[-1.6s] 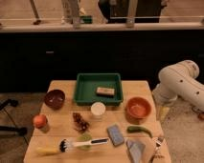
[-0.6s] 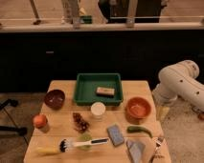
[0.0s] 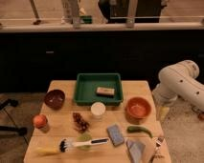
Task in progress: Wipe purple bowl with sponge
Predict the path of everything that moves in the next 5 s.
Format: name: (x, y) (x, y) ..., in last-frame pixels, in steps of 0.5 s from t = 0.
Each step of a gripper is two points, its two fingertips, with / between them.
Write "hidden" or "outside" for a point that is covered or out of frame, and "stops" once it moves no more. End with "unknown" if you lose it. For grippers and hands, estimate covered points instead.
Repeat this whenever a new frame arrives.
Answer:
robot's right gripper: (158, 119)/(152, 96) (158, 119)/(152, 96) (150, 124)/(151, 101) (146, 126)/(147, 103) (144, 128)/(145, 105) (139, 141)/(143, 117) (138, 142)/(143, 119) (134, 146)/(140, 123) (123, 151)/(131, 129) (117, 151)/(130, 132) (113, 151)/(126, 134)

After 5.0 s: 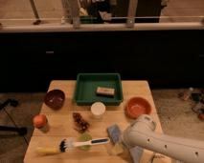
blue sponge: (115, 134) (115, 134) (115, 134) (115, 135) (113, 135) (115, 133) (117, 128) (118, 120) (112, 116) (110, 115) (108, 113)
robot's right gripper: (113, 151)/(126, 134) (111, 150)/(126, 134) (111, 150)/(126, 135) (110, 148)/(120, 136) (114, 142)/(116, 140) (118, 140)/(119, 139) (121, 134)/(122, 133) (124, 125)/(124, 124) (119, 120)/(119, 119) (116, 120)/(117, 118) (116, 119)/(116, 117)

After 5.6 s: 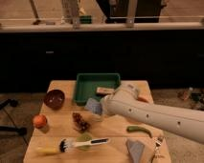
blue sponge: (94, 107) (86, 103) (78, 101) (72, 98) (71, 98) (71, 98) (67, 95) (60, 94) (56, 95) (54, 96) (54, 96)
robot's right gripper: (102, 110)/(102, 108) (94, 105)/(93, 103) (86, 102)/(86, 101) (78, 99)/(78, 98) (78, 99)/(78, 98) (78, 99)/(78, 97) (75, 95)/(74, 94) (67, 93)/(66, 92) (62, 93)/(61, 92) (60, 95)/(59, 94) (60, 96)/(59, 96)

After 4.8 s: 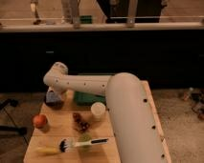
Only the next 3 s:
blue sponge: (54, 97) (54, 96) (52, 94) (49, 93) (47, 96) (50, 97) (54, 94)
robot's right gripper: (60, 96)/(59, 95) (61, 95)/(60, 94) (59, 92)/(58, 91) (56, 92)/(55, 91) (53, 95)/(52, 94) (57, 96)/(56, 95) (60, 92)/(59, 91)

